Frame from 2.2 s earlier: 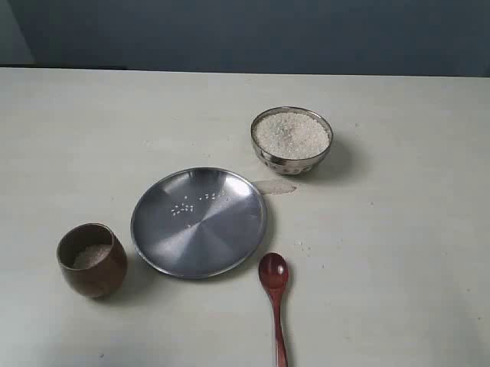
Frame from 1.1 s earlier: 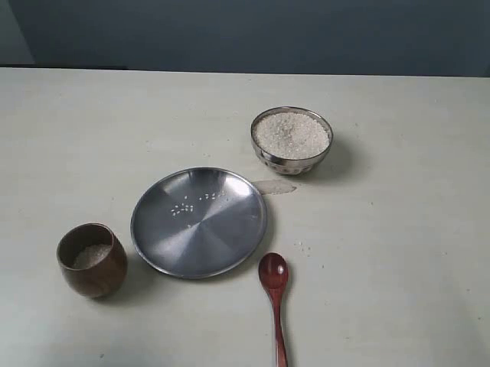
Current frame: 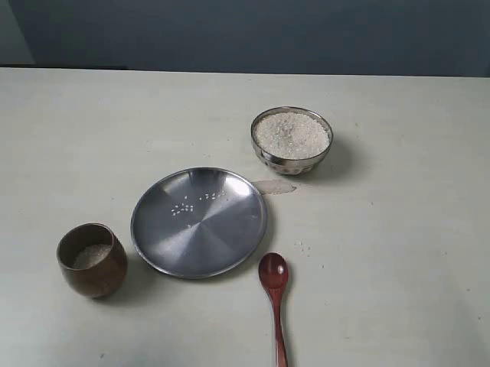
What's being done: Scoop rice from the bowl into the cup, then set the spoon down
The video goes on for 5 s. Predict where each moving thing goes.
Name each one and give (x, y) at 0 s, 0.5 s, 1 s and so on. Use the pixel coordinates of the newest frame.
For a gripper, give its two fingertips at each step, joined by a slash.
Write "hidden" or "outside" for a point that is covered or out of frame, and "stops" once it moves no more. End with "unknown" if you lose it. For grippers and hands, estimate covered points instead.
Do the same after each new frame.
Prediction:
robot's right gripper: outside outside outside outside outside outside outside outside outside outside (398, 168)/(398, 168)

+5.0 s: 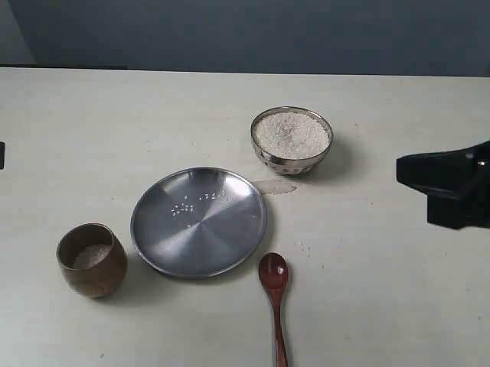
dark red wooden spoon: (276, 310) (276, 310) (276, 310) (276, 310) (276, 310) (276, 310) (276, 310) (278, 308) (302, 290) (341, 261) (344, 252)
robot's right gripper: (398, 168)/(398, 168) (354, 191)/(354, 191) (321, 228)/(321, 228) (278, 319)/(278, 319) (269, 341)/(269, 341) (276, 365)/(289, 358) (260, 355)/(285, 345) (274, 354)/(280, 351) (303, 321)/(309, 319) (353, 284)/(359, 281) (349, 277)/(368, 266)

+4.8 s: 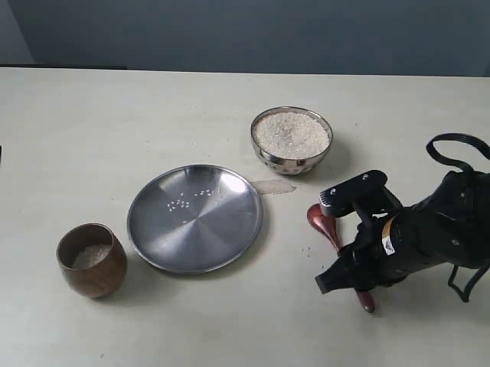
dark red wooden spoon: (341, 255) (349, 247) (403, 229) (408, 236) (401, 250) (394, 263) (392, 259) (392, 259) (398, 238) (398, 238) (376, 239)
robot's right gripper: (339, 277)/(361, 266) (363, 281)/(373, 275) (398, 262)/(410, 256) outside (447, 276)/(456, 265) (405, 270)/(423, 253) (378, 264)/(405, 247) (358, 241)/(386, 228) (357, 247)/(382, 233) (375, 244)/(401, 231) (370, 245)/(370, 245)

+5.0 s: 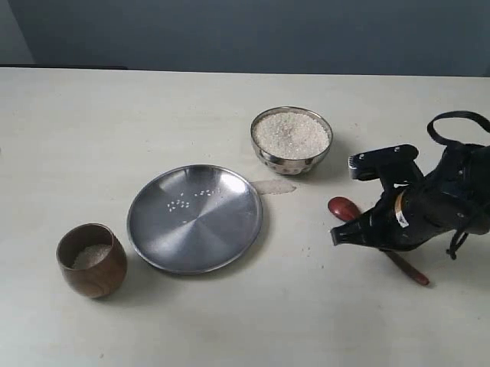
dark red wooden spoon: (376, 239) (376, 239) (376, 239) (376, 239) (376, 239) (374, 236) (349, 220) (277, 200) (268, 217) (249, 233) (229, 224)
robot's right gripper: (370, 245)/(370, 245) (381, 251)/(381, 251) (423, 259)/(440, 247) (405, 269)/(422, 255) (405, 288)/(422, 272) (410, 291)/(419, 282) (379, 279)/(390, 273) (268, 254)/(278, 254) (275, 294)/(284, 295) (264, 311)/(272, 312) (224, 298)/(228, 295)

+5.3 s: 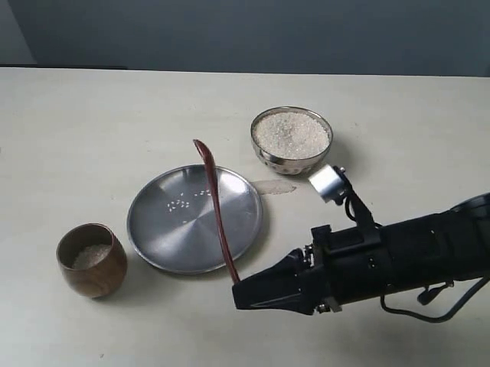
dark red wooden spoon: (217, 216) (215, 230) (214, 242) (207, 236) (171, 195) (137, 164) (123, 158) (121, 158) (112, 164) (67, 193) (21, 222)
robot's left gripper: outside outside outside (37, 106)/(37, 106) (80, 171)/(80, 170) (95, 166)/(96, 162) (91, 174)/(102, 153) (95, 159)/(98, 154) (92, 167)/(96, 163) (62, 161)/(67, 154) (9, 238)/(20, 235)
robot's right gripper: (231, 294)/(236, 292) (229, 312)/(233, 310) (230, 320)/(234, 317) (230, 319)/(234, 316) (216, 262)/(220, 259) (141, 265)/(146, 259) (134, 264)/(139, 258) (133, 266)/(138, 259) (140, 266)/(147, 261) (175, 267)/(200, 253) (160, 266)/(188, 237)

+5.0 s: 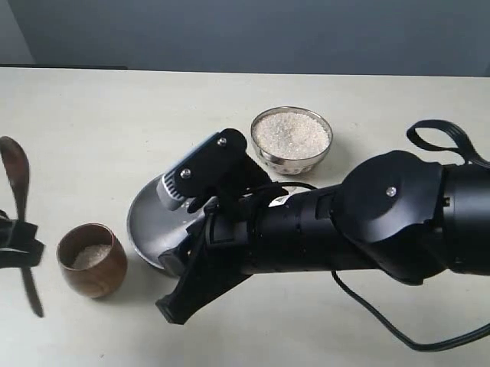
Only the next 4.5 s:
dark red wooden spoon: (21, 222) (8, 241) (7, 243) (22, 255) (50, 274) (53, 278) (48, 283) stops
brown wooden cup: (92, 260) (92, 260) (92, 260) (92, 260) (93, 259) (97, 259) (102, 261) stops
robot's left gripper: (9, 238)/(20, 235) outside outside/(1, 272) outside (28, 282)/(40, 278) (28, 296)/(40, 292) outside/(41, 280) outside/(28, 250) outside outside
robot's right gripper: (160, 266)/(188, 237) (156, 271)/(186, 243) (156, 271)/(186, 243) (154, 275)/(185, 248) (151, 275)/(183, 250) (151, 275)/(183, 250) (149, 279)/(181, 254) (149, 279)/(181, 254) (171, 298)/(172, 298) (111, 311)/(111, 311)

